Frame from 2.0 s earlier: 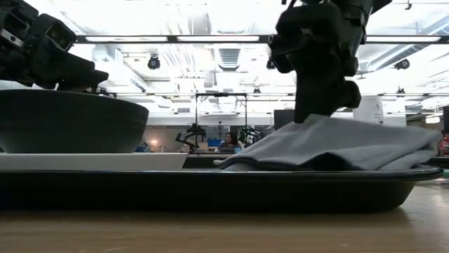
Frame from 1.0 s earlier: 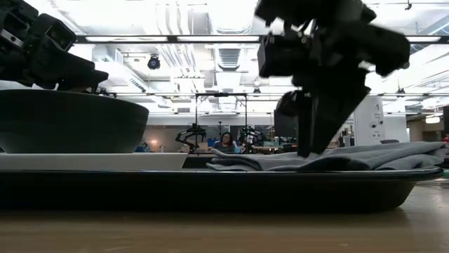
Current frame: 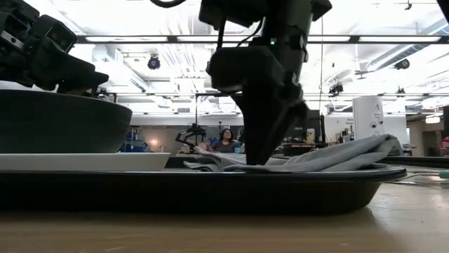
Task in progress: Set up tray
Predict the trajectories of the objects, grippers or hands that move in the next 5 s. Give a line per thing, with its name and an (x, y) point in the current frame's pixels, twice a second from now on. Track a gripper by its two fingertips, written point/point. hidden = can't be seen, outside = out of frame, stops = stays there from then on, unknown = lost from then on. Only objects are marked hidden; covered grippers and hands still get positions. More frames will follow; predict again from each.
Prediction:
gray cloth napkin: (298, 157) (298, 157) (298, 157) (296, 157) (295, 160) (295, 164) (288, 163) (288, 163) (288, 163) (268, 163) (268, 163)
robot's right gripper: (253, 167)/(260, 167) (251, 159)/(255, 160) (263, 157)/(257, 160) (276, 183)/(260, 180) (258, 185)/(267, 184) (241, 183)/(264, 185) (218, 129)/(232, 137) (268, 156)/(257, 155) (272, 178)/(261, 175) (261, 185)/(263, 183) (252, 166)/(254, 167)

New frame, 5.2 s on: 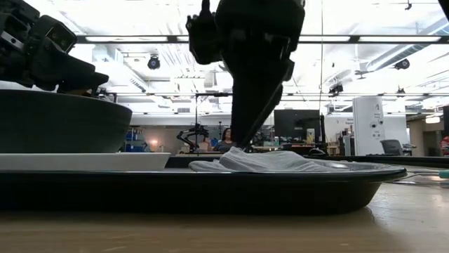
fork with pale handle: (415, 171) (415, 171) (415, 171) (415, 171) (415, 171) (415, 171) (414, 170) (411, 165) (403, 124) (365, 116) (295, 126)
robot's right gripper: (237, 141)/(242, 146) (281, 140)/(290, 143) (348, 106)/(353, 108) (419, 122)/(428, 124) (447, 159)/outside outside outside outside (421, 125)/(422, 125) (355, 127)/(357, 127) (276, 142)/(277, 143)

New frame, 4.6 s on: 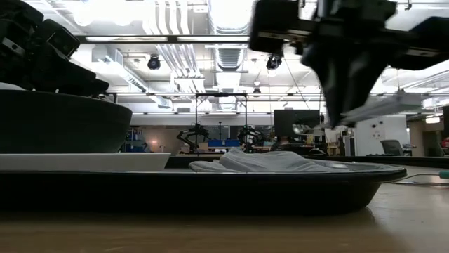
gray cloth napkin: (268, 163) (268, 163) (268, 163) (268, 163) (268, 164) (267, 165) (267, 165) (299, 161) (303, 162) (296, 164) (271, 164)
black tray: (195, 186) (195, 186) (195, 186) (195, 186) (194, 187) (191, 187) (191, 188) (191, 188) (191, 188) (190, 188) (176, 187)
fork with pale handle: (356, 115) (280, 128) (234, 139) (234, 151) (233, 163) (227, 166) (225, 167) (237, 166) (234, 166) (230, 167) (214, 167)
robot's right gripper: (341, 127)/(343, 128) (262, 141)/(264, 141) (233, 141)/(234, 141) (238, 149)/(240, 149) (236, 170)/(237, 170) (231, 196)/(234, 197) (221, 193)/(237, 198) (224, 176)/(246, 182) (223, 166)/(243, 172) (221, 176)/(239, 182) (201, 180)/(219, 187)

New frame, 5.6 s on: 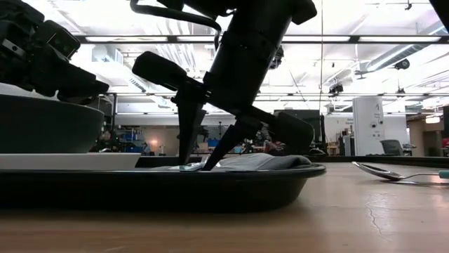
gray cloth napkin: (235, 164) (235, 164) (235, 164) (235, 164) (229, 164) (203, 164) stops
fork with pale handle: (193, 166) (189, 165) (189, 164) (189, 164) (187, 165) (178, 166) stops
robot's right gripper: (185, 172)/(199, 179) (181, 154)/(196, 162) (199, 160)/(215, 166) (224, 159)/(239, 163) (229, 165)/(245, 169) (202, 174)/(218, 180) (205, 163)/(221, 168) (235, 103)/(250, 106) (284, 81)/(307, 82) (361, 93)/(382, 92) (407, 107)/(426, 114)

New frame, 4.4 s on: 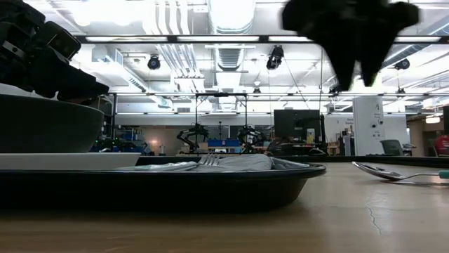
robot's right gripper: (345, 91)/(366, 88) (397, 105)/(417, 112) (412, 105)/(425, 113) (430, 98)/(442, 109) (432, 92)/(438, 105) outside outside outside (431, 141)/(444, 151) (318, 133)/(340, 142) (204, 108)/(233, 121)

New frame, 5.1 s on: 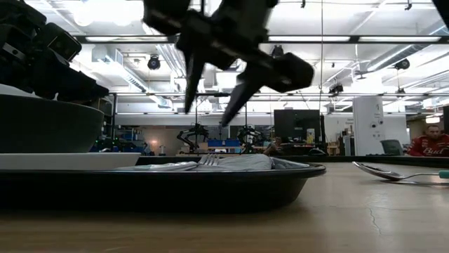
fork with pale handle: (175, 165) (175, 165) (175, 165) (175, 165) (176, 166) (176, 163) (167, 149) (198, 153) (203, 160) (204, 164) (206, 167)
robot's right gripper: (191, 114)/(222, 126) (170, 131)/(201, 137) (173, 137)/(196, 142) (170, 152)/(194, 157) (176, 167)/(197, 171) (180, 173)/(183, 174) (170, 155)/(173, 156) (210, 158)/(213, 158) (215, 163)/(218, 163) (208, 177)/(213, 178) (197, 179)/(213, 183)

